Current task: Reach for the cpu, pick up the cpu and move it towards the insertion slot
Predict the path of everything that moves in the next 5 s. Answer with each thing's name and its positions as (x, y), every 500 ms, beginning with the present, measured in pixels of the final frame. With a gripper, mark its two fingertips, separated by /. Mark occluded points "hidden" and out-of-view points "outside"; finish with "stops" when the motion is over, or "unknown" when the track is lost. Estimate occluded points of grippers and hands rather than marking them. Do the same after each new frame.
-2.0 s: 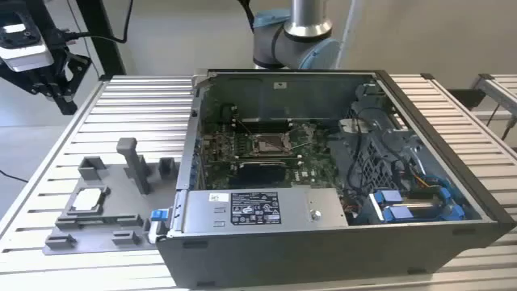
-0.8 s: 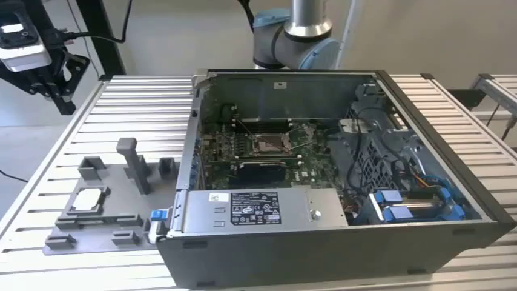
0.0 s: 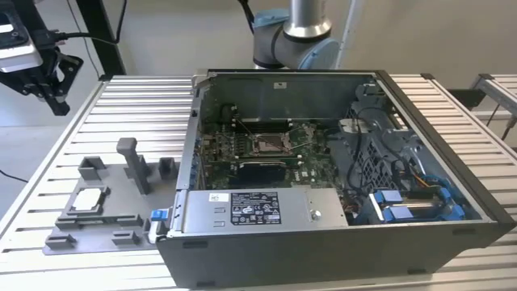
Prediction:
gripper: (62, 109)/(62, 109) (57, 111)/(57, 111) (55, 115)/(55, 115) (56, 118)/(56, 118) (59, 121)/(59, 121) (56, 127)/(56, 127) (55, 130)/(55, 130) (55, 130)/(55, 130) (81, 124)/(20, 125) stops

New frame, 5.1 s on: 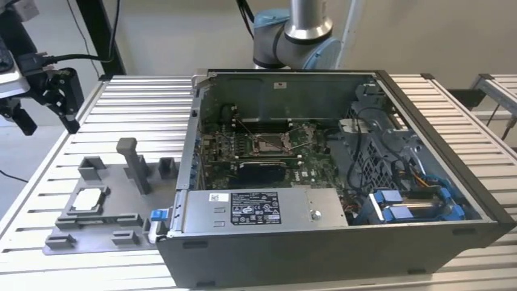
gripper: (81, 125)/(19, 126) (82, 127)/(21, 128) (83, 130)/(23, 131) (85, 134)/(26, 135) (87, 136)/(28, 138) (88, 139)/(30, 140) (89, 140)/(32, 142) (91, 140)/(34, 141) (91, 142)/(36, 143) (93, 144)/(38, 146) (93, 145)/(39, 146)

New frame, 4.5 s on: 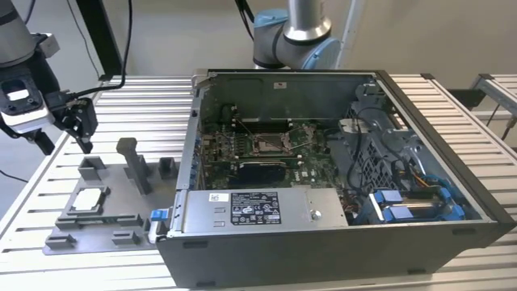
gripper: (93, 144)/(38, 146) (93, 145)/(39, 146) (93, 145)/(39, 147) (94, 147)/(40, 148) (95, 149)/(41, 150) (96, 151)/(42, 152) (95, 153)/(43, 154) (96, 154)/(43, 156) (96, 156)/(44, 158) (97, 158)/(45, 160) (97, 161)/(46, 163)

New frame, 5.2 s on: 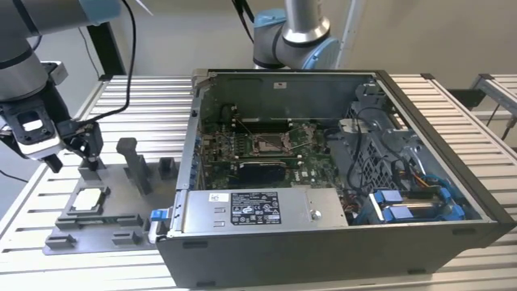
gripper: (98, 162)/(46, 164) (98, 165)/(47, 167) (99, 168)/(49, 170) (100, 171)/(50, 173) (100, 173)/(50, 175) (101, 175)/(52, 177) (101, 177)/(53, 179) (102, 179)/(53, 181) (102, 182)/(54, 184) (103, 184)/(54, 186) (103, 186)/(55, 189)

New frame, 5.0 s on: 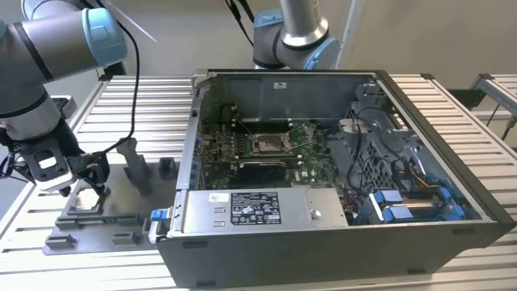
gripper: (103, 186)/(55, 189) (104, 188)/(56, 190) (105, 190)/(57, 192) (105, 191)/(58, 193) (106, 191)/(59, 194) (106, 192)/(59, 194) (106, 192)/(59, 194) (100, 193)/(66, 195) (85, 197)/(85, 197) stops

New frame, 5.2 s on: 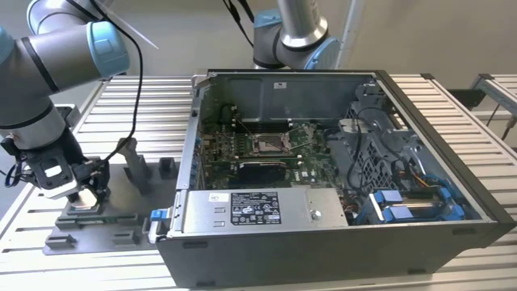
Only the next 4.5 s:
silver square CPU: (87, 199) (87, 198) (85, 197) (83, 194) (82, 192) (80, 190) (79, 188) (78, 187) (76, 185) (73, 181)
gripper: (85, 196)/(85, 196) (85, 196)/(85, 196) (84, 194)/(84, 194) (82, 192)/(82, 192) (81, 191)/(81, 191) (80, 189)/(80, 189) (79, 187)/(79, 187) (78, 186)/(78, 186) (77, 184)/(77, 184) (75, 181)/(75, 181)

